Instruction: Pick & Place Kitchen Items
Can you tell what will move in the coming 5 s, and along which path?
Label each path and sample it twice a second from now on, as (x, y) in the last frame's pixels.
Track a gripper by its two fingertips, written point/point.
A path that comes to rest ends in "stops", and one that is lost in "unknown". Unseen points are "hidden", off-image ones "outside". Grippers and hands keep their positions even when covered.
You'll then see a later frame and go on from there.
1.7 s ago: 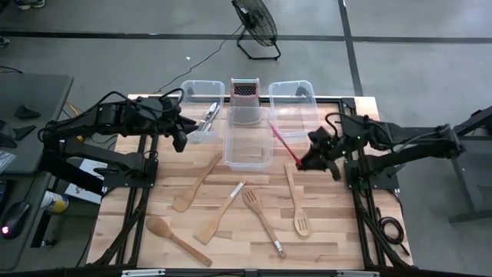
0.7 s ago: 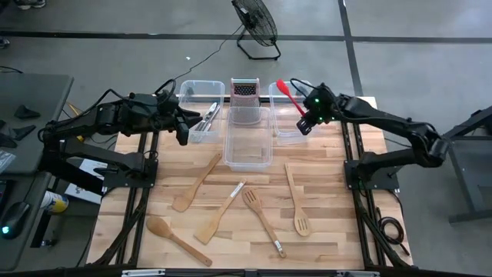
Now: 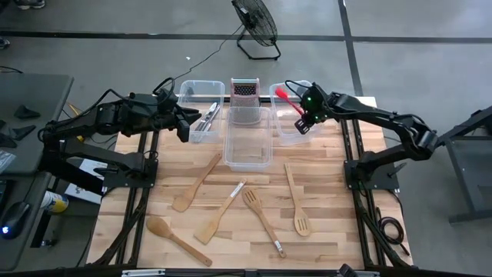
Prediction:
red silicone spatula: (291, 102) (290, 109) (290, 115) (290, 119) stops
robot's left gripper: (198, 111)/(201, 114) (198, 111)/(201, 114) (196, 114)/(198, 118) (194, 118)/(196, 122) (193, 124)/(195, 128) stops
robot's right gripper: (302, 119)/(305, 117) (299, 114)/(305, 109) (307, 127)/(315, 126) (302, 158)/(311, 157) (296, 186)/(305, 183) (290, 195)/(299, 192) (290, 203)/(299, 200) (292, 206)/(299, 204) (295, 208)/(298, 207) (293, 211)/(296, 210) (291, 197)/(291, 195)

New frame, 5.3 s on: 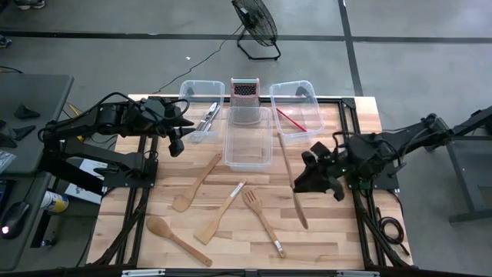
slotted wooden spoon: (294, 184) (297, 182) (298, 181) (284, 161) (262, 125) (252, 116) (249, 124) (250, 127) (249, 130) (250, 136) (251, 138)
robot's left gripper: (193, 124)/(195, 128) (193, 124)/(195, 128) (193, 124)/(195, 128) (192, 123)/(193, 128) (182, 119)/(184, 124) stops
robot's right gripper: (295, 190)/(293, 187) (300, 190)/(297, 187) (300, 189)/(297, 186) (289, 171)/(287, 168) (256, 131)/(257, 128) (245, 120)/(247, 119) (245, 129)/(247, 128) (245, 133)/(248, 132) (243, 135)/(249, 133) (245, 133)/(250, 130) (258, 146)/(261, 143)

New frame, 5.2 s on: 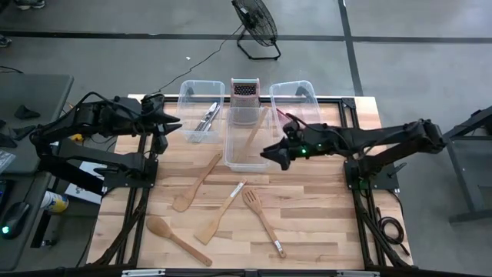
robot's left gripper: (180, 120)/(181, 124) (171, 120)/(173, 124) (171, 133)/(172, 137) (164, 138)/(164, 142) (162, 140)/(162, 145) stops
robot's right gripper: (261, 154)/(263, 150) (267, 182)/(268, 177) (273, 201)/(275, 198) (252, 224)/(255, 221) (258, 219)/(265, 216) (257, 219)/(264, 215) (255, 221)/(262, 216) (256, 217)/(265, 211) (262, 225)/(269, 220) (267, 224)/(270, 222) (267, 227)/(270, 225)

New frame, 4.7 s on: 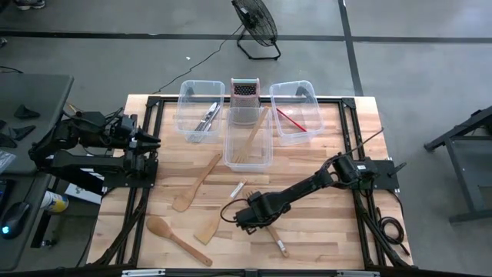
wooden fork: (265, 220) (267, 221) (258, 213) (239, 202) (220, 190) (208, 167) (217, 134) (240, 114) (248, 116) (251, 126) (252, 129)
robot's left gripper: (162, 141)/(161, 145) (162, 141)/(161, 145) (162, 141)/(161, 145) (162, 141)/(161, 145) (162, 141)/(161, 145) (162, 141)/(161, 145) (162, 141)/(161, 145) (162, 136)/(162, 140) (162, 133)/(162, 136) stops
robot's right gripper: (267, 225)/(270, 223) (265, 225)/(268, 223) (258, 207)/(260, 204) (238, 193)/(239, 190) (213, 192)/(212, 187) (213, 187)/(211, 183) (222, 122)/(224, 120) (242, 113)/(245, 112) (247, 118)/(250, 118) (249, 130)/(252, 131) (247, 131)/(253, 131)

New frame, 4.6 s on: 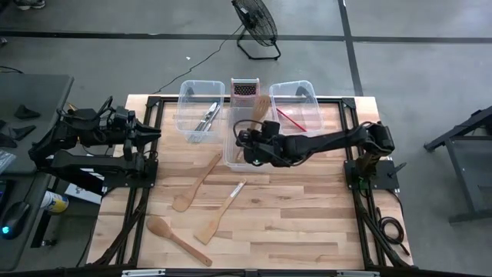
robot's left gripper: (162, 131)/(162, 134) (162, 131)/(162, 135) (164, 128)/(164, 132) (177, 134)/(182, 143) (187, 150)/(195, 158) (187, 172)/(195, 180) (188, 181)/(196, 189) (190, 187)/(198, 194) (192, 183)/(201, 190) (191, 187)/(199, 194) (191, 190)/(195, 193)
robot's right gripper: (249, 130)/(252, 130) (247, 131)/(253, 131) (253, 122)/(259, 121) (288, 103)/(295, 101) (299, 106)/(304, 102) (308, 106)/(312, 102) stops

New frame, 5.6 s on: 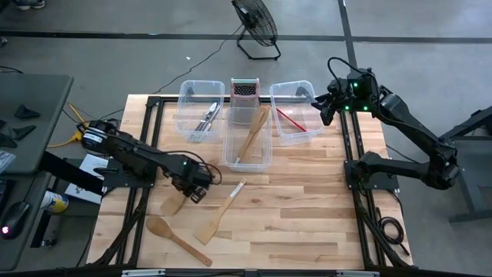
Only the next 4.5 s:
wooden spatula: (188, 189) (192, 182) (198, 175) (207, 168) (212, 151) (212, 140) (210, 137) (224, 135) (238, 129) (244, 127)
robot's left gripper: (184, 190)/(187, 193) (188, 185)/(191, 187) (194, 181)/(196, 184) (202, 176)/(204, 179) (213, 161)/(214, 164) (217, 153)/(216, 157) (216, 151)/(215, 156) (229, 148)/(228, 152) (243, 140)/(242, 144) (248, 138)/(248, 142)
robot's right gripper: (311, 104)/(314, 99) (311, 104)/(314, 99) (310, 104)/(313, 100) (308, 105)/(310, 100) (303, 110)/(303, 105) (290, 118)/(288, 113) (273, 120)/(269, 114) (259, 127)/(253, 120) (252, 121)/(246, 111) (243, 121)/(240, 112)

